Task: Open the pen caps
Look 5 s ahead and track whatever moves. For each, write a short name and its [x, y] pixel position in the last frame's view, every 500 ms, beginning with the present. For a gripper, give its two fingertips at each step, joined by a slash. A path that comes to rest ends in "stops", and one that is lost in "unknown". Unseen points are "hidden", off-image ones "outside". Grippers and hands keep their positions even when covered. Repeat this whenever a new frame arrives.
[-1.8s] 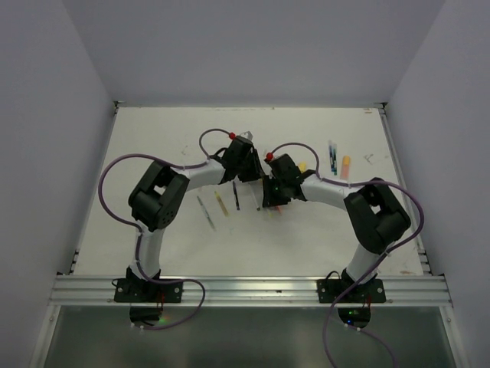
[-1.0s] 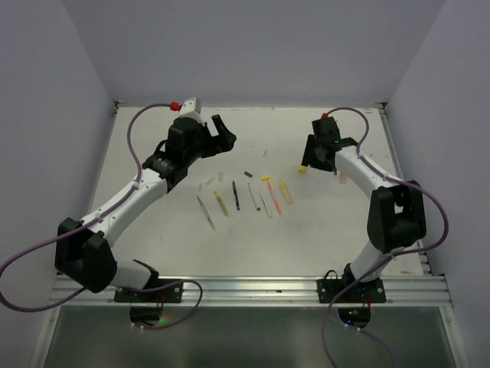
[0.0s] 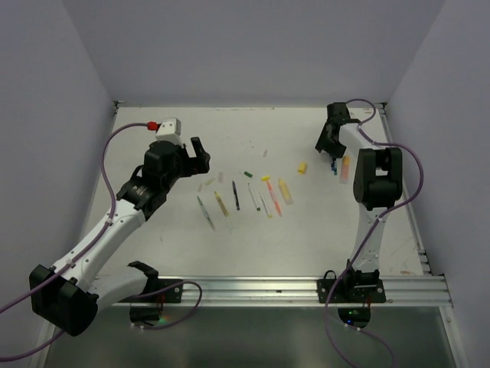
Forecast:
blue pen: [332, 158] [326, 155] [307, 153] [278, 155] [255, 170] [248, 173] [242, 174] [240, 174] [246, 196] [274, 196] [295, 195]
clear cap of blue pen: hidden hidden hidden [276, 140] [249, 152] [242, 155] [236, 155] [233, 154] [215, 134] hidden hidden
robot's left gripper: [181, 158]/[208, 155] [181, 159]/[208, 156] [184, 163]/[210, 160] [210, 157]/[233, 155] [232, 151]/[247, 148] [239, 146]/[250, 146] [240, 148]/[246, 149] [240, 148]/[241, 148] [224, 129]/[226, 129] [234, 134]/[236, 133] [277, 167]/[279, 167]
robot's right gripper: [322, 152]/[334, 156] [320, 155]/[327, 157] [320, 156]/[321, 157] [273, 152]/[274, 152] [254, 174]/[255, 173] [246, 175]/[247, 174] [241, 174]/[241, 173] [238, 175]/[239, 175] [246, 200]/[247, 199] [266, 197]/[267, 196] [296, 197]/[297, 197]

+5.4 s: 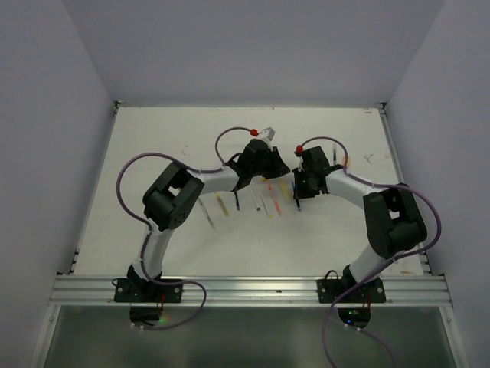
green pen: [335, 161] [335, 161] [335, 161] [335, 161] [333, 160] [325, 157] [288, 143] [270, 162] [264, 164] [261, 164] [259, 163]
clear cap of green pen: [335, 149] [335, 149] [335, 149] hidden hidden hidden [285, 125] [263, 143] [258, 145] [254, 144] [252, 143]
robot's left gripper: [287, 171]/[289, 170] [286, 174]/[292, 173] [271, 161]/[287, 160] [221, 151]/[246, 152] [196, 165]/[223, 165] [202, 167]/[228, 168] [228, 146]/[252, 149] [250, 145]/[267, 145] [259, 143]/[262, 143] [257, 140]/[257, 140] [256, 139]/[257, 139]
robot's right gripper: [295, 196]/[296, 196] [292, 196]/[298, 195] [297, 170]/[319, 173] [320, 150]/[337, 158] [325, 159]/[336, 164] [325, 159]/[325, 159] [285, 144]/[285, 144] [270, 164]/[270, 164] [263, 168]/[263, 168] [258, 168]/[261, 166] [253, 173]/[260, 168]

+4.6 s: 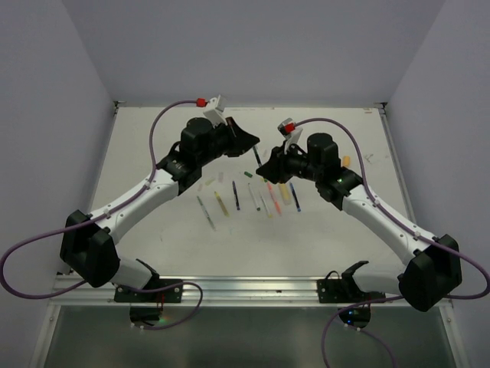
green pen: [260, 163] [259, 163] [265, 181] [272, 203] [267, 207] [248, 205] [245, 203] stops
orange highlighter: [345, 171] [345, 171] [345, 171] [345, 171] [345, 171] [345, 171] [345, 171] [345, 171] [345, 171] [342, 168] [335, 166]
clear cap of green pen: [253, 143] [252, 143] [244, 131] [235, 125] [239, 155] [240, 177] hidden hidden [243, 182] stops
robot's left gripper: [256, 139]/[257, 139] [256, 139]/[257, 139] [254, 139]/[255, 139] [234, 109]/[235, 109] [240, 159]/[240, 158] [240, 177]/[242, 176] [236, 181]/[243, 180] [225, 155]/[245, 151] [201, 154]/[226, 152] [192, 161]/[218, 161] [193, 162]/[219, 162]
robot's right gripper: [256, 170]/[262, 167] [253, 173]/[259, 168] [254, 174]/[255, 173] [270, 212]/[271, 211] [259, 214]/[260, 214] [245, 211]/[246, 210] [240, 209]/[249, 207] [263, 175]/[283, 174] [327, 166]/[346, 175] [334, 167]/[347, 173] [330, 169]/[335, 171]

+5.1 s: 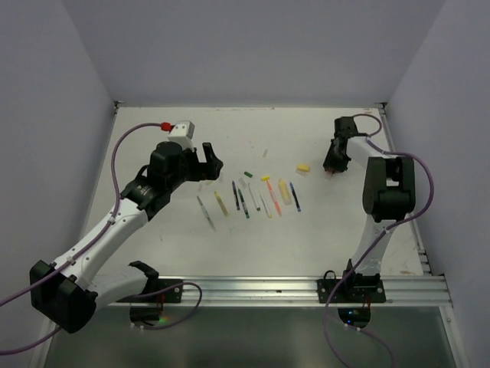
orange highlighter: [332, 166] [272, 155] [250, 171] [249, 170] [244, 167] [244, 168] [245, 169] [252, 176] [261, 205] [284, 206] [308, 191]
orange highlighter cap: hidden [269, 141] [245, 158] [244, 158] [239, 155] [239, 156] [240, 156] [247, 163] [236, 121] [246, 140] [275, 165]
robot's left gripper: [196, 162]/[221, 163] [223, 155]/[244, 156] [235, 150]/[251, 148] [247, 150]/[249, 149] [244, 147]/[248, 147] [244, 145]/[246, 147] [246, 144]/[247, 146] [252, 149]/[253, 151] [233, 93]/[235, 96] [242, 138]/[245, 138] [280, 161]/[283, 161]
robot's right gripper: [327, 169]/[332, 171] [271, 160]/[276, 158] [249, 176]/[253, 173] [247, 175]/[251, 172] [242, 177]/[254, 167] [242, 176]/[249, 165] [238, 174]/[239, 173] [244, 184]/[245, 182] [257, 230]/[258, 229] [275, 211]/[278, 210] [305, 195]/[308, 195]

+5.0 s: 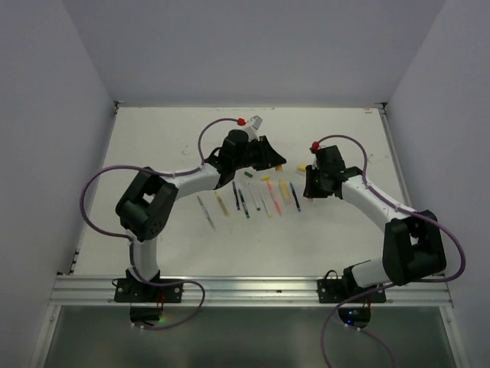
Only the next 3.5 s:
orange highlighter cap: [278, 166] [289, 175] [295, 174] [298, 176] [301, 178] stops
robot's left gripper: [282, 161]/[285, 161] [292, 171]/[295, 170] [297, 170]/[299, 169] [295, 171]/[299, 169] [289, 167]/[299, 164] [256, 116]/[281, 117] [176, 105]/[211, 103] [117, 116]/[155, 106]
robot's right gripper: [305, 194]/[309, 194] [308, 199]/[311, 199] [305, 199]/[308, 199] [299, 199]/[309, 199] [302, 179]/[323, 179] [344, 150]/[378, 154] [388, 157]/[428, 165] [398, 153]/[441, 162]

